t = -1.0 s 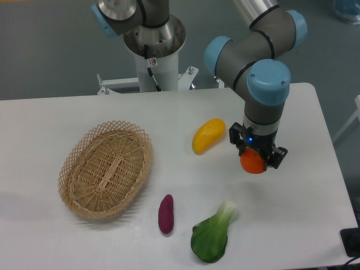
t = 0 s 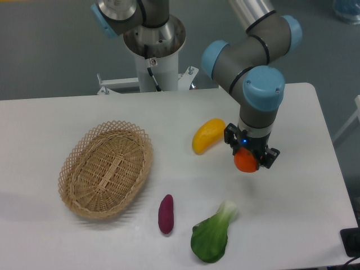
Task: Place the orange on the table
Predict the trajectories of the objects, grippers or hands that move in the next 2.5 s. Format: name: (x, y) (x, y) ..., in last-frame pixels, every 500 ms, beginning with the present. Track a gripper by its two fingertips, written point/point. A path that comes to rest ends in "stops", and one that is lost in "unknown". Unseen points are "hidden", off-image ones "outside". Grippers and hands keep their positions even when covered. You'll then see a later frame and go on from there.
orange: (246, 160) (236, 159) (226, 158) (223, 161) (225, 165) (228, 168)
robot gripper: (235, 154)/(258, 167) (224, 153)/(247, 166) (215, 152)/(236, 166) (216, 153)/(239, 168) (226, 154)/(253, 169) (235, 155)/(266, 171)

